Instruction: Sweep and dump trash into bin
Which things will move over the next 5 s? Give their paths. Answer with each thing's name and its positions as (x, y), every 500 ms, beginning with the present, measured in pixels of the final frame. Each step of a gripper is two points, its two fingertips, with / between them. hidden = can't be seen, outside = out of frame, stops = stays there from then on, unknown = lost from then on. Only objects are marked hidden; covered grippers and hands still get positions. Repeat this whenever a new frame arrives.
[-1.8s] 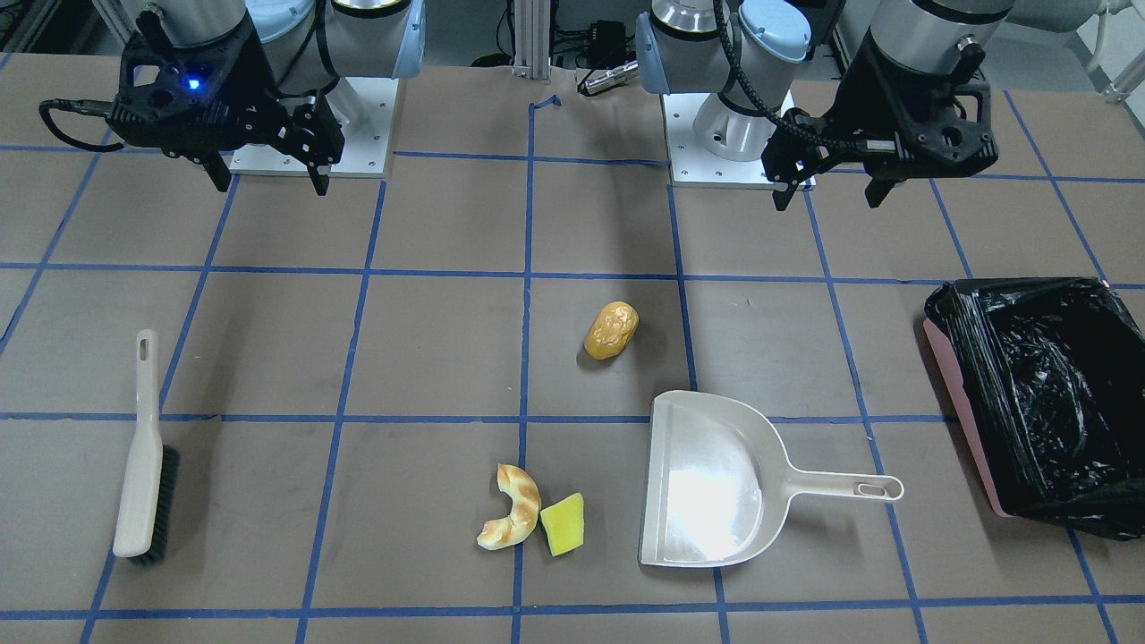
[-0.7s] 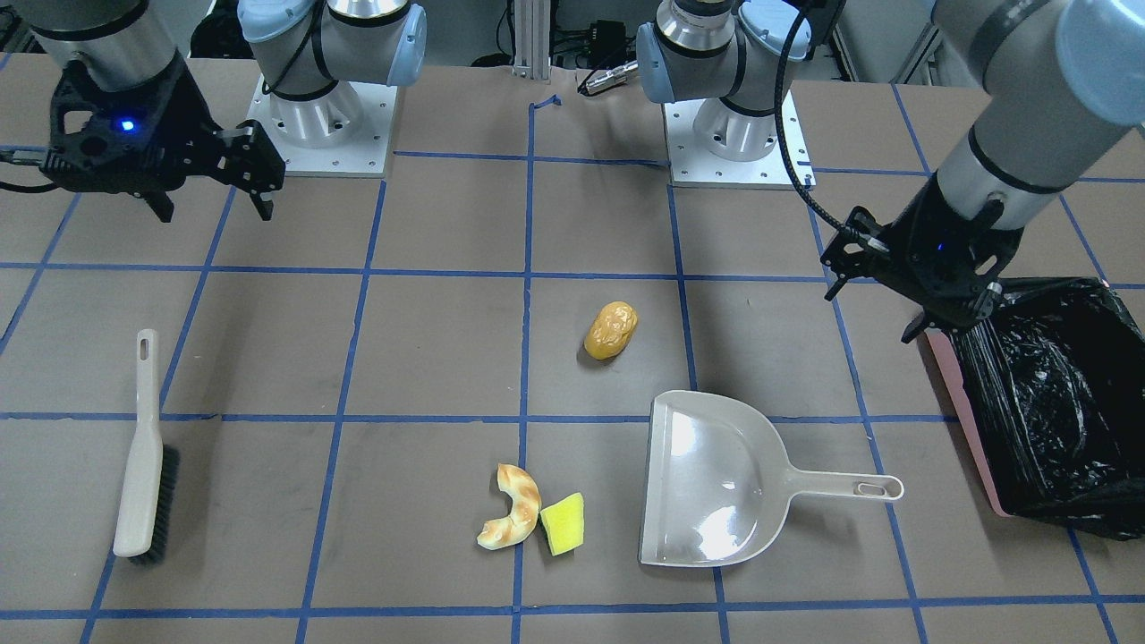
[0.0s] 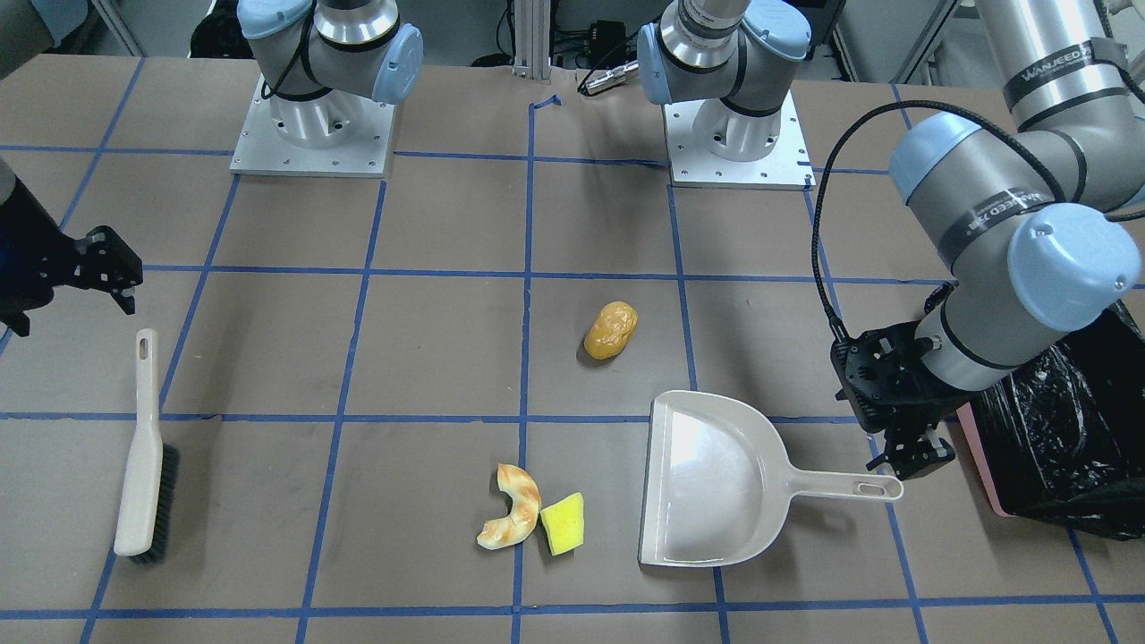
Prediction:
white hand brush: (143, 456) (143, 456) (143, 456) (143, 456) (143, 456) (145, 456) (155, 452) (209, 455) (294, 461) (368, 471) (436, 483)
robot's left gripper: (870, 463)/(840, 399) (854, 501)/(840, 437) (837, 513)/(825, 450) (825, 513)/(814, 451) (815, 519)/(803, 457) (795, 516)/(782, 454) (788, 502)/(782, 472) (786, 490)/(785, 484) stops
robot's right gripper: (130, 310)/(32, 329) (128, 346)/(36, 366) (140, 360)/(54, 380) (161, 373)/(82, 394) (172, 378)/(107, 397) (162, 381)/(133, 390) (156, 378)/(135, 384) (154, 377)/(132, 382) (272, 382)/(251, 385) (403, 373)/(384, 374) (474, 395)/(455, 396)

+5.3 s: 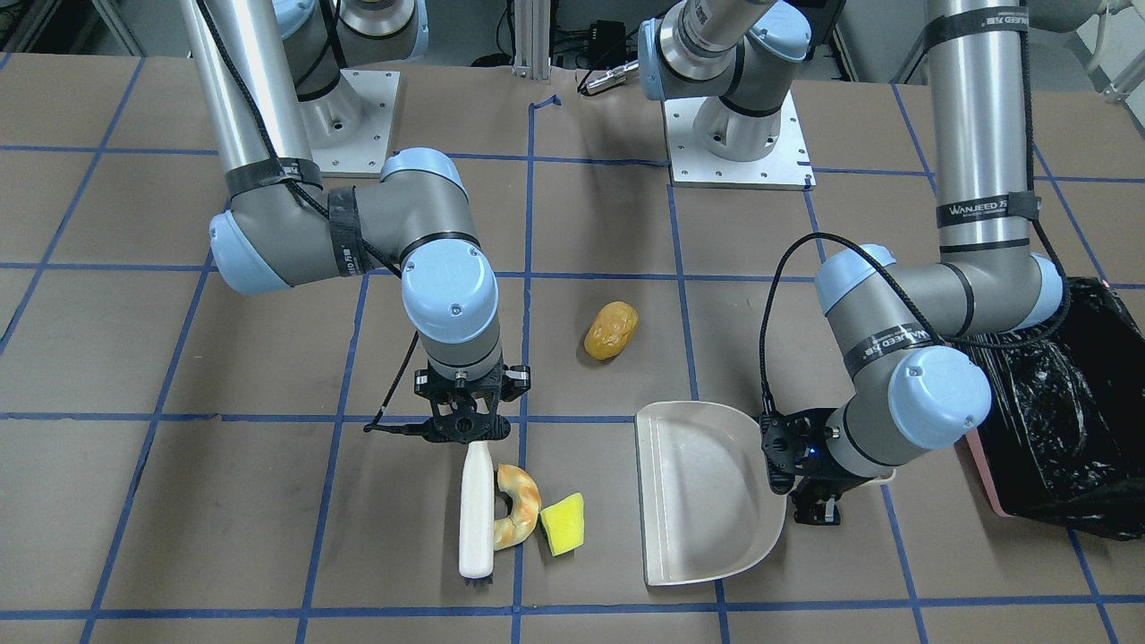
white hand brush: (476, 490) (536, 481) (597, 472) (645, 463) (641, 452) (577, 422) (527, 364) (549, 349) (570, 333) (595, 320) (651, 334)
white dustpan: (732, 490) (732, 490) (732, 490) (732, 490) (733, 488) (742, 470) (746, 421) (743, 402) (741, 383) (739, 365) (739, 365)
yellow-brown potato: (610, 329) (610, 329) (610, 329) (610, 329) (610, 329) (610, 329) (611, 329) (615, 330) (619, 332) (627, 336) (681, 371)
curved croissant piece: (513, 508) (572, 503) (632, 498) (680, 493) (690, 487) (700, 469) (708, 423) (707, 404) (705, 386) (703, 369) (707, 382)
yellow sponge piece: (564, 524) (620, 526) (677, 528) (721, 529) (722, 526) (732, 509) (739, 460) (737, 440) (735, 420) (734, 401) (739, 399)
robot's left gripper: (782, 490)/(781, 484) (781, 490)/(780, 483) (780, 490)/(779, 483) (780, 490)/(779, 483) (779, 489)/(778, 483) (791, 474)/(791, 468) (793, 422)/(793, 416) (785, 379)/(785, 373) (788, 369)/(788, 363) stops
robot's right gripper: (489, 403)/(470, 403) (527, 399)/(508, 399) (601, 397)/(583, 396) (671, 385)/(653, 382) (662, 367)/(643, 364) (593, 329)/(574, 325) (553, 281)/(534, 277) (570, 266)/(553, 261) (595, 250)/(580, 245) (628, 258)/(613, 253) (686, 275)/(670, 270)

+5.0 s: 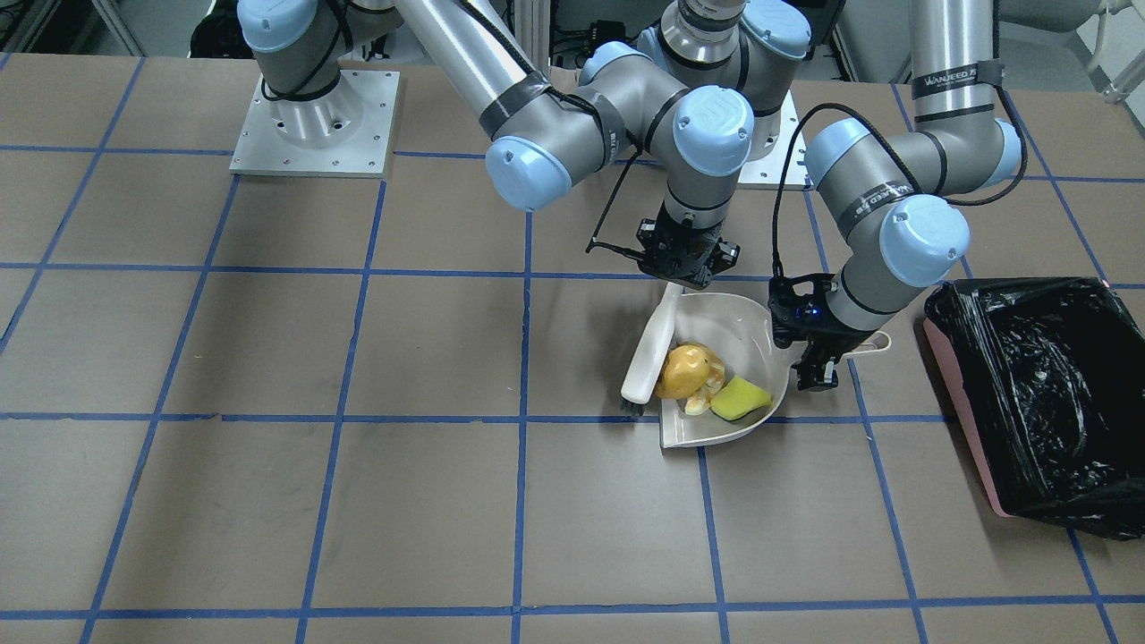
white hand brush: (653, 334) (666, 334) (657, 331) (635, 324) (557, 346) (475, 370) (377, 398) (273, 427) (168, 455) (148, 461) (136, 464)
white dustpan: (739, 365) (745, 367) (748, 374) (750, 384) (830, 383) (916, 382) (987, 350) (1052, 305) (1118, 260) (1129, 254) (1136, 251)
yellow-brown potato: (683, 372) (696, 380) (700, 388) (698, 397) (791, 400) (892, 403) (975, 379) (1051, 343) (1128, 307) (1095, 369) (1051, 441)
curved croissant piece: (707, 383) (714, 393) (719, 404) (723, 414) (807, 413) (896, 410) (974, 375) (1045, 327) (1117, 278) (1096, 336) (1065, 404)
yellow sponge piece: (739, 399) (752, 399) (759, 404) (764, 413) (853, 409) (948, 404) hidden hidden hidden hidden (1141, 308)
robot's left gripper: (789, 369)/(789, 364) (797, 374)/(797, 369) (806, 380)/(805, 374) (800, 386)/(798, 380) (817, 389)/(815, 383) (929, 376)/(925, 370) (1078, 312)/(1073, 306) (1143, 250)/(1138, 246) outside outside outside
robot's right gripper: (688, 276)/(672, 271) (705, 278)/(688, 273) (701, 262)/(684, 256) (659, 260)/(642, 255) (596, 272)/(578, 267) (500, 283)/(480, 280) (392, 307)/(370, 306) (282, 334)/(258, 334) (196, 364)/(172, 366) (164, 376)/(142, 377) (168, 387)/(147, 387)

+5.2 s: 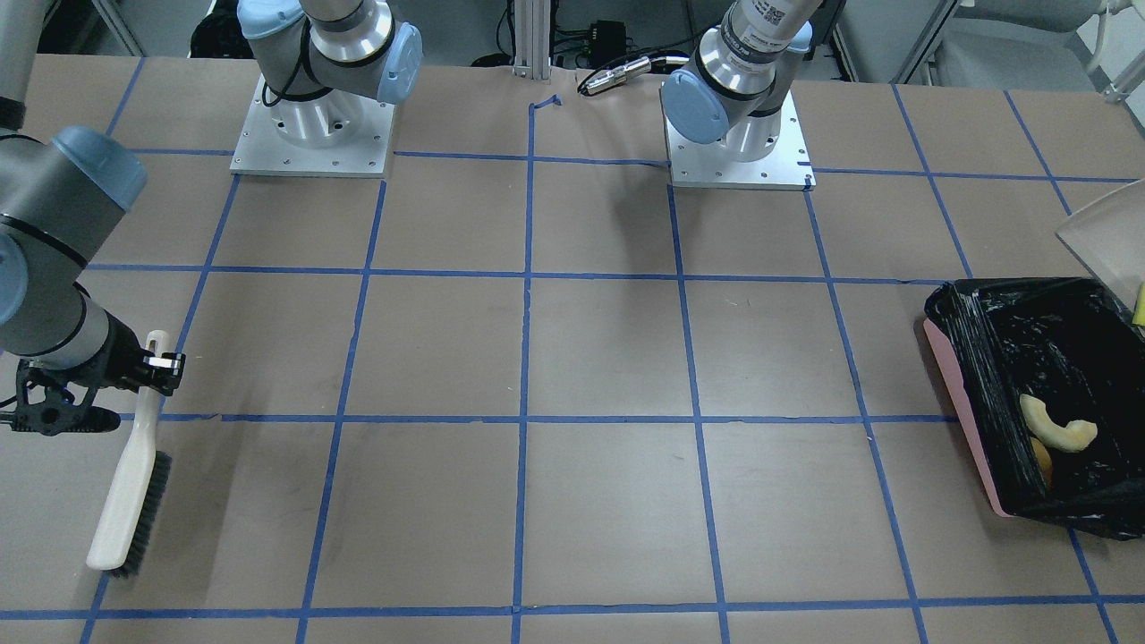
white hand brush: (132, 465) (140, 459) (148, 452) (154, 447) stops
white dustpan: (1138, 250) (1124, 288) (1111, 325) (1097, 357) (1081, 370) (1037, 373) (970, 367) (903, 361) (868, 358) stops
yellow sponge piece: (1141, 308) hidden hidden hidden hidden hidden hidden hidden (1077, 390) stops
robot's left gripper: outside outside outside outside outside outside (1120, 331)/(1114, 325) (1065, 353)/(1059, 347) (1002, 364)/(995, 355) (989, 331)/(932, 293) (921, 287)/(869, 265)
robot's right gripper: (170, 388)/(149, 388) (171, 390)/(151, 390) (173, 392)/(152, 391) (186, 390)/(125, 387) (171, 378)/(94, 372) (143, 334)/(62, 316) (179, 309)/(96, 291) (218, 303)/(133, 284) (215, 304)/(129, 285) (219, 303)/(132, 285) (237, 300)/(149, 285)

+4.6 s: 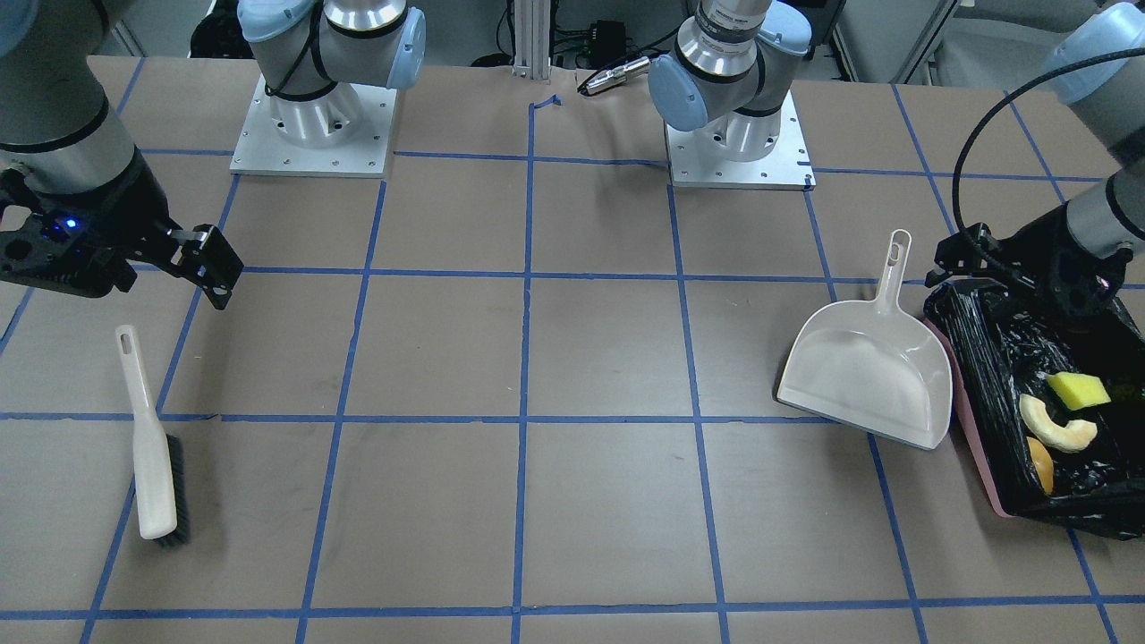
white dustpan: (868, 358) (868, 358) (868, 358) (868, 358) (869, 358) (880, 360) (893, 411) (797, 454) (764, 473) (752, 483) (742, 492)
robot's left gripper: (984, 318)/(924, 285) (914, 282)/(864, 261) (925, 270)/(875, 254) (906, 270)/(857, 256) (900, 275)/(861, 264) (896, 281)/(878, 276) (944, 310)/(921, 299) (873, 389)/(857, 368) (870, 454)/(859, 430) (865, 487)/(859, 461) (840, 502)/(834, 472)
robot's right gripper: (223, 302)/(135, 285) (240, 300)/(153, 285) (247, 299)/(159, 284) (246, 298)/(159, 284) (265, 284)/(176, 271) (305, 278)/(214, 268) (306, 293)/(216, 283) (306, 293)/(218, 282) (306, 288)/(217, 278) (304, 281)/(214, 270) (303, 281)/(212, 270)

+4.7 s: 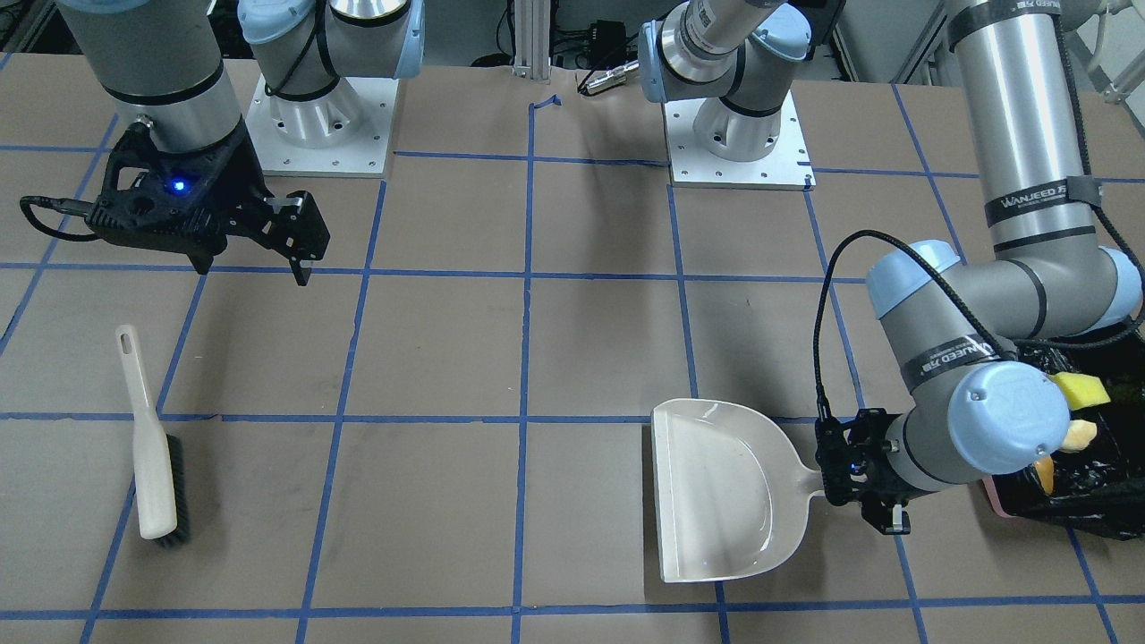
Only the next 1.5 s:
robot's left gripper: (852, 495)/(847, 470) (837, 505)/(830, 467) (849, 446)/(826, 388) (787, 348)/(728, 303)

